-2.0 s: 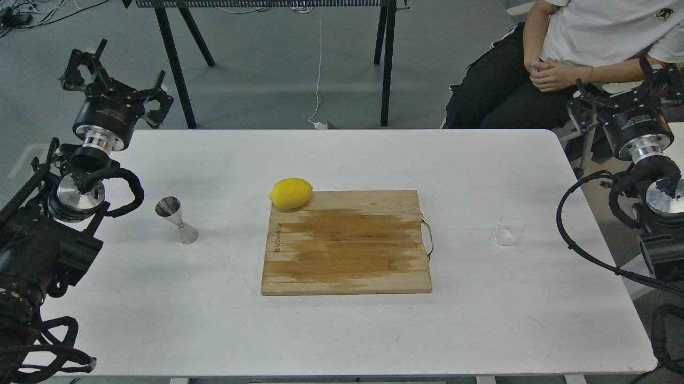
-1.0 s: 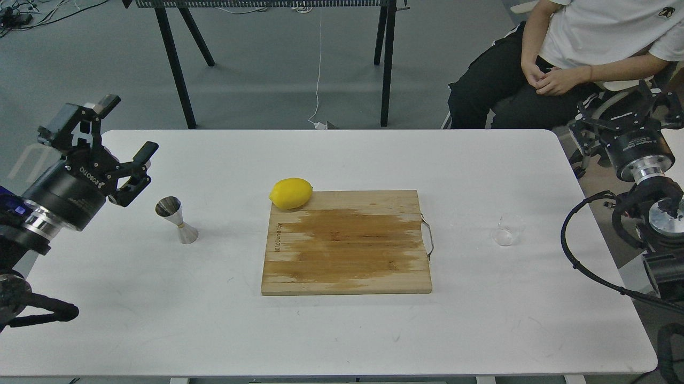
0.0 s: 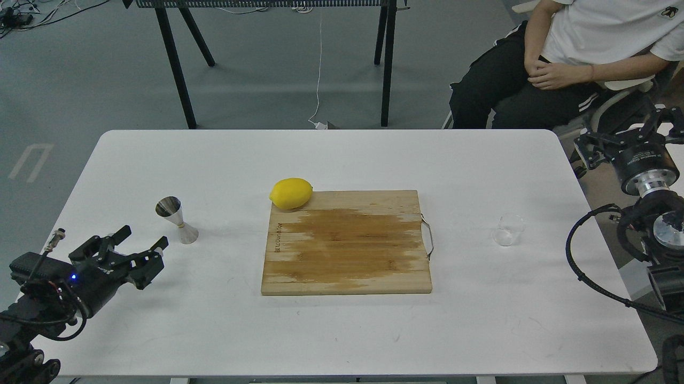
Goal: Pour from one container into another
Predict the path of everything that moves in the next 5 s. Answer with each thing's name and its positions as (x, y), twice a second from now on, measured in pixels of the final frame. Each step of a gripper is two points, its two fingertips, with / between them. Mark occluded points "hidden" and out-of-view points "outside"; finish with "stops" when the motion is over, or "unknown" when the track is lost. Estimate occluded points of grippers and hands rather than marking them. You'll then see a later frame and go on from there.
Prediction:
steel jigger: (176, 220) (176, 220) (174, 217) (196, 172) (310, 175) (341, 201) (345, 210) (348, 216) stops
robot's left gripper: (170, 243)/(137, 232) (197, 229)/(170, 221) (186, 219)/(183, 218) (215, 170)/(213, 169) (326, 170)/(323, 168) (352, 212)/(349, 209) (355, 220)/(348, 214) (361, 223)/(348, 212) (363, 229)/(344, 211) (300, 229)/(279, 205) (258, 140)/(230, 133)
robot's right gripper: (646, 98)/(590, 116) (652, 91)/(594, 111) (651, 92)/(593, 112) (652, 95)/(595, 114) (671, 97)/(612, 117) (671, 100)/(612, 119) (670, 100)/(611, 120) (670, 100)/(611, 120) (670, 101)/(611, 120) (678, 102)/(619, 124) outside/(632, 138)

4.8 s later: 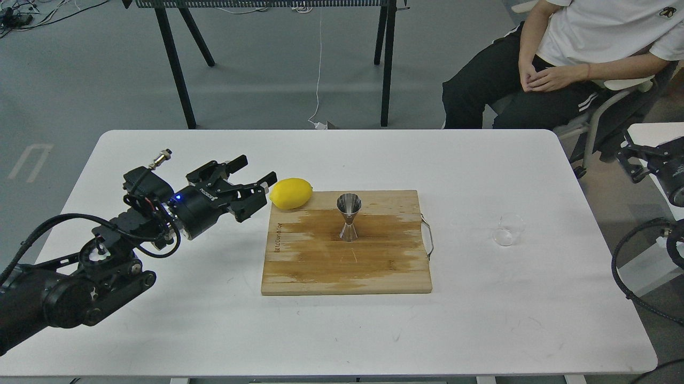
small clear glass cup: (509, 229) (509, 229) (509, 229) (509, 229) (509, 229) (509, 229) (509, 229) (509, 228) (508, 192) (469, 151) (396, 152)
robot's left gripper: (276, 181)/(248, 163) (186, 62)/(193, 97) (116, 40)/(163, 76) (122, 46)/(169, 81) (101, 40)/(150, 74) (99, 38)/(148, 73) (101, 36)/(151, 71) (95, 34)/(145, 70) (84, 32)/(136, 68) (77, 31)/(129, 67) (70, 34)/(123, 69)
robot's right gripper: outside/(630, 129) outside/(641, 161) (633, 211)/(582, 211) (583, 236)/(538, 235) (540, 231)/(499, 239) (543, 230)/(502, 238) (526, 231)/(491, 236) (519, 228)/(498, 231) (511, 197)/(494, 202) (477, 135)/(462, 148) (396, 137)/(388, 155)

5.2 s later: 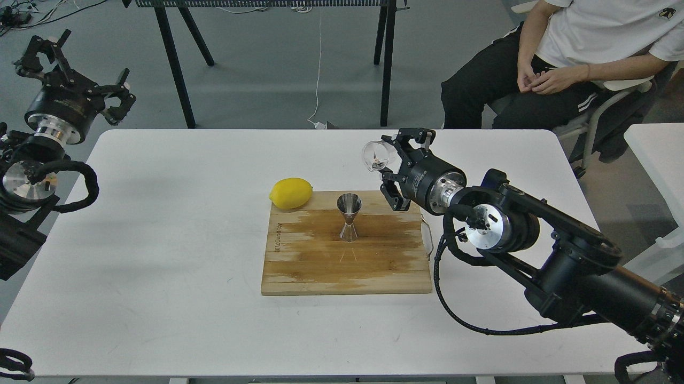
small clear glass cup: (378, 156) (362, 165) (354, 170) (353, 170) (352, 172) (348, 176) (344, 178) (340, 178) (345, 175) (359, 169) (438, 143)
robot's left gripper: (70, 36)/(123, 71) (73, 37)/(125, 73) (74, 38)/(126, 73) (72, 37)/(124, 72) (72, 37)/(124, 72) (72, 37)/(124, 72) (71, 38)/(124, 73) (71, 40)/(123, 75) (71, 40)/(123, 75) (69, 40)/(122, 75) (49, 38)/(106, 72)
robot's right gripper: (383, 141)/(377, 159) (367, 144)/(366, 163) (357, 150)/(359, 167) (353, 151)/(356, 167) (355, 151)/(360, 166) (341, 160)/(348, 174) (344, 157)/(350, 170) (334, 162)/(342, 173) (338, 160)/(348, 169) (345, 156)/(355, 164) (445, 120)/(437, 138)

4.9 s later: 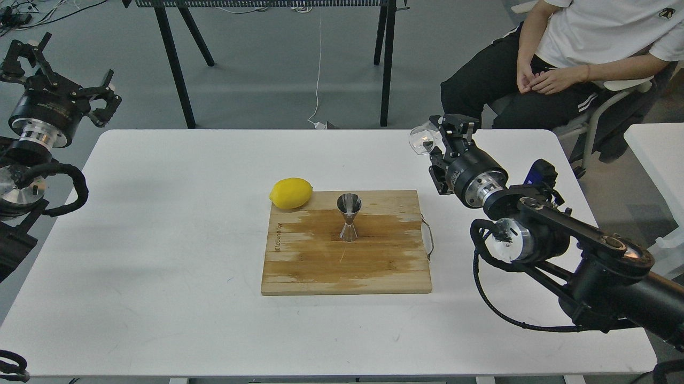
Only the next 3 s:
small clear glass cup: (425, 139) (504, 167) (507, 202) (500, 213) (496, 217) stops
robot's left gripper: (52, 38)/(108, 72) (54, 42)/(109, 75) (67, 45)/(121, 77) (66, 44)/(120, 77) (63, 44)/(118, 76) stops
robot's right gripper: (429, 120)/(424, 138) (521, 163)/(503, 173) (504, 201)/(487, 201) (505, 220)/(485, 219) (510, 226)/(474, 224) (526, 204)/(487, 205) (597, 107)/(545, 119)

